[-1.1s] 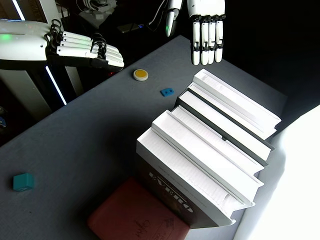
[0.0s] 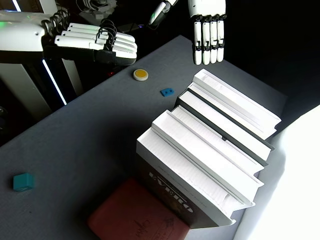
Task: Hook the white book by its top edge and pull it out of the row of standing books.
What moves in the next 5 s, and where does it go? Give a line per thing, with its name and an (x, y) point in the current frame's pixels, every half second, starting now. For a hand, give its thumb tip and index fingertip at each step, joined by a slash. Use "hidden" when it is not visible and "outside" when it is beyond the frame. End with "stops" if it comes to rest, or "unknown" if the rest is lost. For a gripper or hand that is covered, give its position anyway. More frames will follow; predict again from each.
white hardcover book: (196, 170) (196, 170) (196, 170) (196, 170) (196, 170) (194, 168) (193, 166) (182, 157) (173, 149) (165, 144) (156, 139)
left robot hand: (87, 44)/(134, 40) (96, 58)/(150, 58) (108, 75)/(165, 77) (122, 92)/(179, 100) (131, 105)/(187, 117) (124, 103)/(179, 114) (113, 97)/(167, 108) (95, 91)/(149, 104) (87, 80)/(138, 94) (78, 74)/(127, 88) (70, 72)/(117, 86)
right robot hand: (151, 28)/(198, 64) (150, 28)/(197, 64) (150, 28)/(197, 64) (150, 28)/(197, 64) (150, 28)/(197, 64) (150, 28)/(197, 64) (150, 28)/(197, 64) (151, 28)/(198, 64) (152, 28)/(198, 64) (155, 28)/(199, 64) (158, 28)/(201, 64)

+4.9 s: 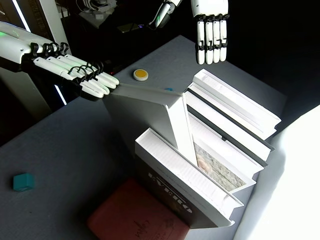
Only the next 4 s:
white hardcover book: (158, 140) (151, 139) (149, 141) (149, 146) (148, 151) (147, 155) stops
left robot hand: (71, 69)/(118, 83) (67, 81)/(110, 97) (67, 88)/(108, 103) (74, 98)/(110, 113) (78, 104)/(110, 120) (70, 91)/(105, 108) (69, 71)/(110, 83) (77, 63)/(122, 70) (84, 54)/(134, 57)

